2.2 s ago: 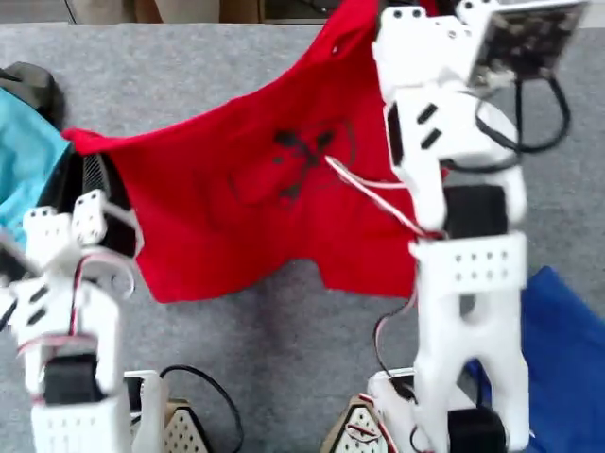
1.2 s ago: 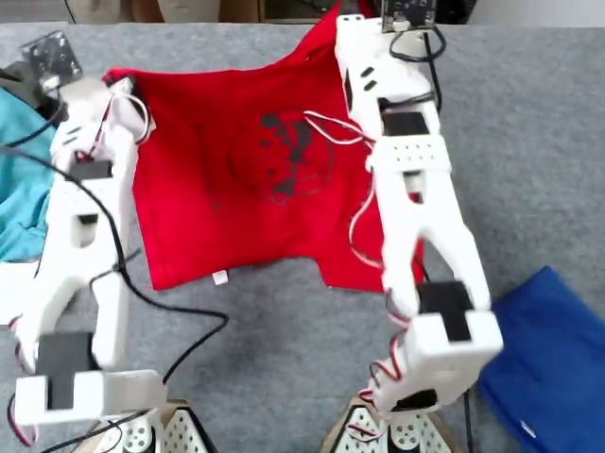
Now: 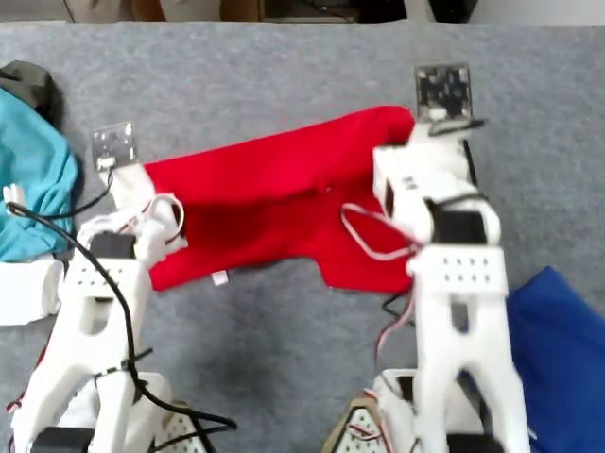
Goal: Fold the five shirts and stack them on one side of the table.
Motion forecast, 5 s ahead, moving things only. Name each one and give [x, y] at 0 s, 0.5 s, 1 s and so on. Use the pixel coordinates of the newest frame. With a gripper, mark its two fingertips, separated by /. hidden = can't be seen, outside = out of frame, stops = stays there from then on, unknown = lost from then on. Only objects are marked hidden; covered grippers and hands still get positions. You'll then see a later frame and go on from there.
left gripper: [149, 212]/[157, 212] [149, 232]/[157, 232] [153, 243]/[161, 243] [157, 252]/[164, 252] [160, 256]/[167, 257] [167, 267]/[179, 269] [153, 269]/[184, 275] [107, 249]/[147, 254] [108, 215]/[141, 211] [146, 199]/[166, 194] [142, 195]/[153, 190]
right gripper: [405, 153]/[414, 153] [406, 208]/[416, 208] [403, 245]/[412, 245] [399, 255]/[409, 255] [398, 258]/[408, 258] [398, 257]/[412, 258] [401, 245]/[428, 249] [410, 208]/[444, 214] [411, 166]/[436, 169] [406, 139]/[422, 140] [398, 145]/[409, 146]

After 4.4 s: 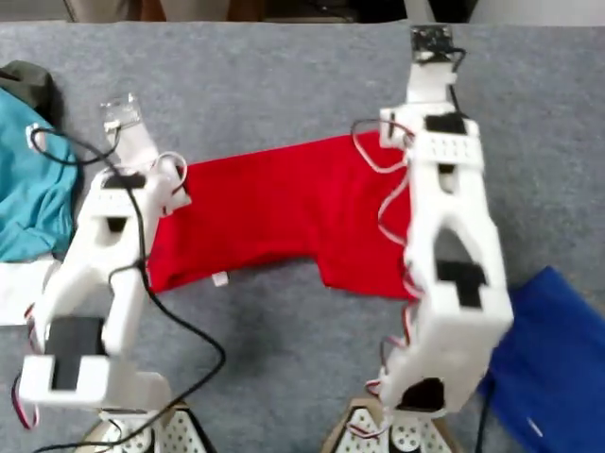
left gripper: [147, 200]/[168, 195] [144, 195]/[155, 190] [134, 195]/[144, 189] [135, 180]/[144, 175] [143, 194]/[152, 189] [139, 194]/[148, 189] [136, 194]/[146, 188] [142, 190]/[151, 185] [130, 204]/[139, 198] stops
right gripper: [408, 137]/[425, 138] [397, 146]/[408, 147] [400, 139]/[410, 140] [407, 133]/[417, 134] [413, 129]/[424, 132] [406, 149]/[417, 151] [404, 158]/[415, 161] [423, 129]/[433, 129] [427, 198]/[435, 200] [431, 261]/[433, 286] [414, 273]/[415, 307]

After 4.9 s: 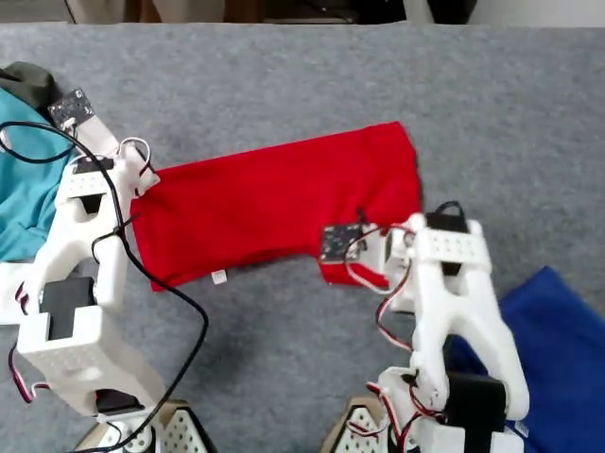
red shirt: [292, 208] [292, 208] [292, 208] [292, 208] [293, 209] [293, 209] [289, 207] [283, 203] [279, 201] stops
right gripper: [416, 273]/[416, 307] [407, 273]/[409, 307] [403, 270]/[406, 300] [402, 268]/[404, 291] [400, 269]/[401, 286] [398, 269]/[399, 281] [392, 248]/[394, 257] [381, 207]/[383, 216] [372, 177]/[372, 187] [377, 175]/[372, 189] [382, 173]/[372, 191]

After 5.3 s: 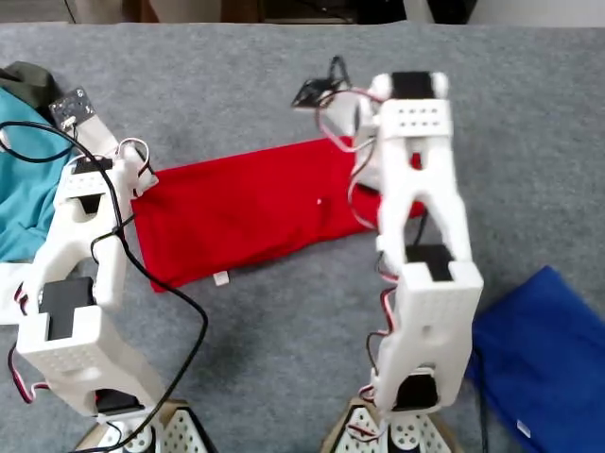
red shirt: [277, 201] [277, 201] [276, 201] [275, 201] [275, 201] [275, 201] [275, 201] [275, 201] [270, 202] [240, 204] [245, 202]
left gripper: [130, 200]/[138, 194] [130, 200]/[138, 194] [130, 200]/[138, 194] [125, 198]/[134, 193] [118, 202]/[133, 196] [119, 217]/[146, 210] [121, 232]/[158, 224] [128, 241]/[159, 233] [134, 238]/[150, 235] [107, 231]/[117, 228] [141, 205]/[151, 204]
right gripper: [385, 172]/[372, 193] [350, 191]/[338, 209] [347, 188]/[336, 204] [385, 165]/[381, 174] [426, 145]/[436, 145] [438, 141]/[448, 142] [450, 138]/[459, 140] [450, 138]/[459, 140] [450, 138]/[459, 140] [450, 138]/[459, 140] [468, 139]/[478, 142]

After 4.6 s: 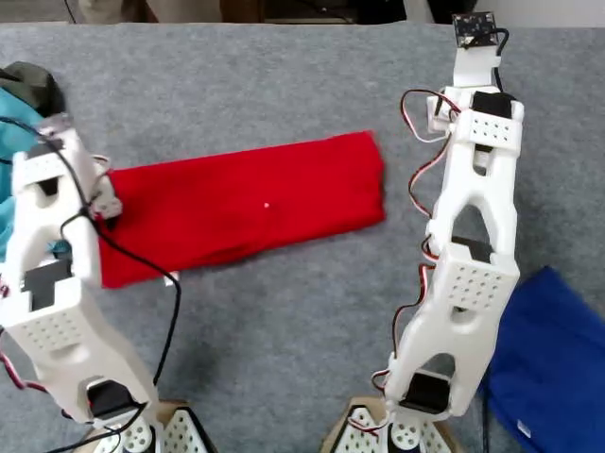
red shirt: [233, 205] [248, 201] [271, 197] [296, 194] [304, 192] [310, 191] stops
left gripper: [100, 229]/[110, 226] [152, 199]/[161, 198] [221, 182]/[230, 182] [293, 176]/[301, 177] [329, 180]/[337, 182] [355, 186]/[366, 187] [308, 160]/[330, 157] [254, 149]/[271, 143] [237, 161]/[246, 156] [232, 169]/[240, 163] [210, 157]/[219, 151]
right gripper: [450, 138]/[459, 140] [473, 140]/[482, 142] [487, 142]/[496, 145] [493, 143]/[502, 146] [493, 143]/[502, 146] [493, 143]/[502, 146] [492, 145]/[501, 147] [443, 138]/[453, 138] [394, 147]/[404, 144] [372, 163]/[381, 158] [354, 153]/[363, 148]

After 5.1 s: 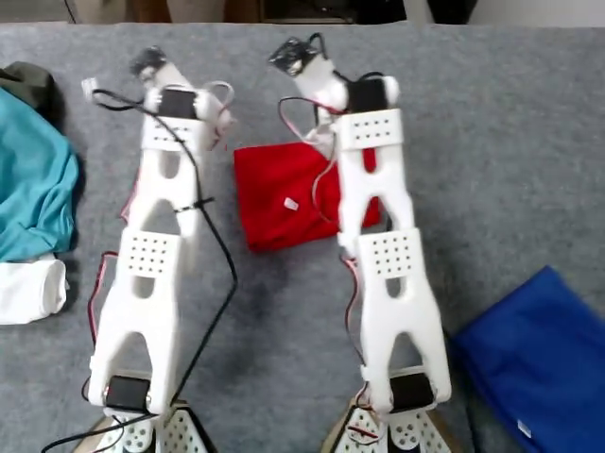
left gripper: [199, 150]/[207, 144] [109, 133]/[117, 126] [112, 134]/[119, 127] [114, 135]/[121, 128] [115, 135]/[123, 128] [116, 135]/[124, 128] [120, 135]/[128, 128] [121, 135]/[129, 128] [126, 137]/[133, 131] [170, 147]/[179, 141] [225, 159]/[234, 154]
right gripper: [338, 158]/[348, 153] [325, 180]/[329, 177] [346, 197]/[339, 203] [370, 221]/[364, 227] [389, 226]/[382, 232] [386, 167]/[380, 173] [379, 165]/[375, 170] [378, 148]/[381, 149] [362, 148]/[367, 148] [379, 158]/[381, 160] [405, 170]/[402, 175]

